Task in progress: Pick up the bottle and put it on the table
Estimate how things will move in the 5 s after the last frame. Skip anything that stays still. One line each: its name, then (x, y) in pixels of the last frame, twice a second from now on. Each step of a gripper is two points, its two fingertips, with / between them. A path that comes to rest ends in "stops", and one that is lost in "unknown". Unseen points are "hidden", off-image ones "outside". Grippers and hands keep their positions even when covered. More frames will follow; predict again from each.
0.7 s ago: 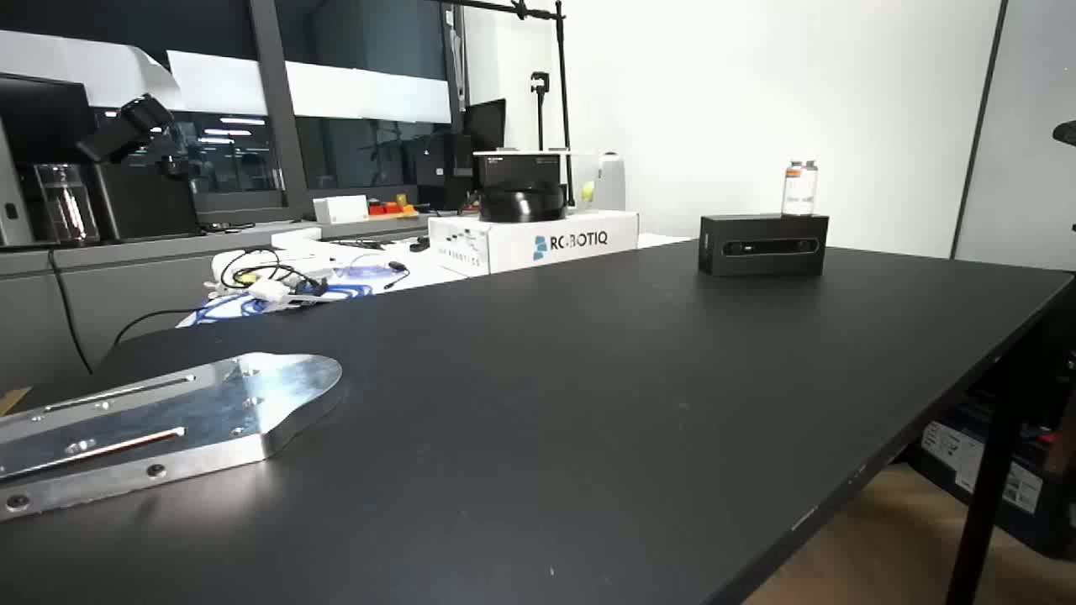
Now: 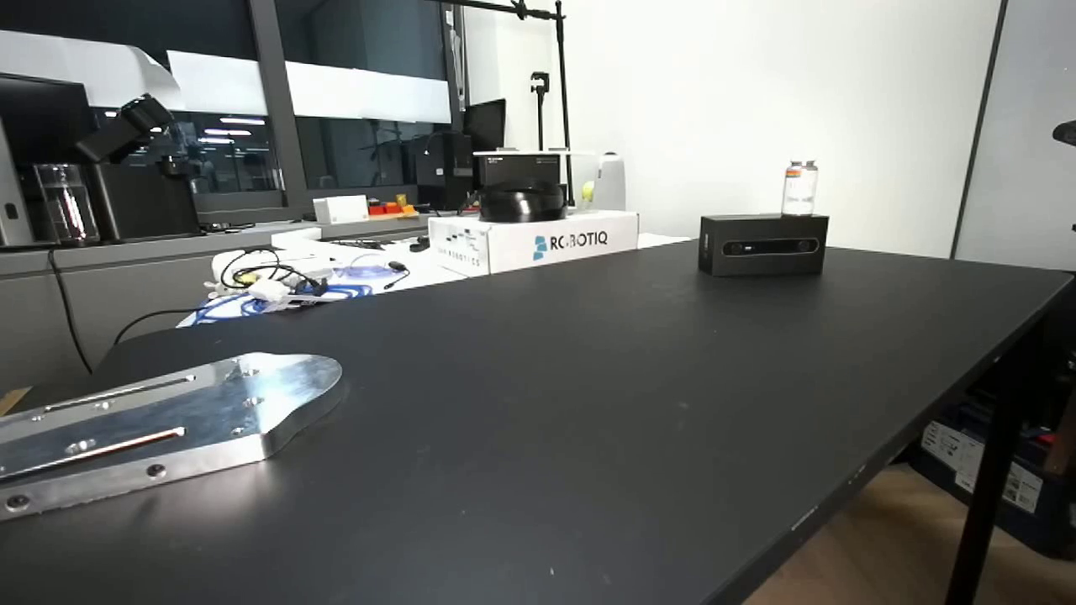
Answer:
small white bottle with orange label: (800, 188) (800, 188) (800, 188) (800, 188) (800, 188) (800, 188) (800, 188) (800, 188) (800, 188) (804, 183) (816, 169)
gripper: outside (950, 1)/outside (886, 48)/(845, 47) (849, 52)/(799, 52) (832, 75)/(783, 74) (824, 116)/(775, 116) (828, 142)/(779, 144) (834, 151)/(785, 154) (829, 160)/(793, 163) (820, 157)/(798, 160) (838, 141)/(815, 144)

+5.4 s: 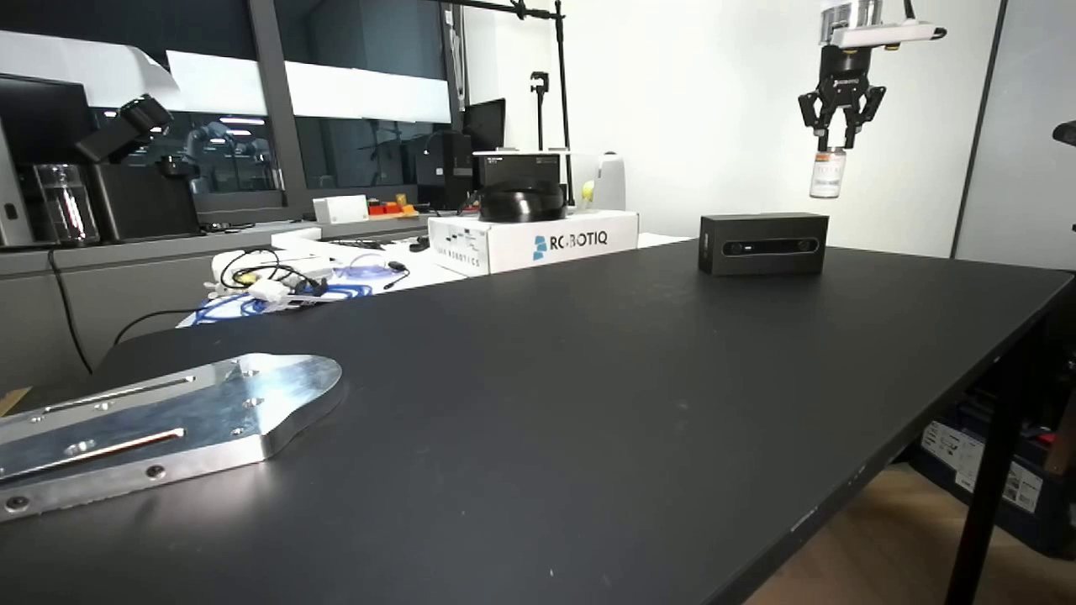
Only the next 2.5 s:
small white bottle with orange label: (827, 173) (799, 189) (774, 207) (756, 229) stops
gripper: (846, 149)/(824, 151) (823, 163)/(801, 165) (787, 187)/(767, 188) (771, 207)/(752, 208) (765, 208)/(746, 210) (762, 215)/(743, 216)

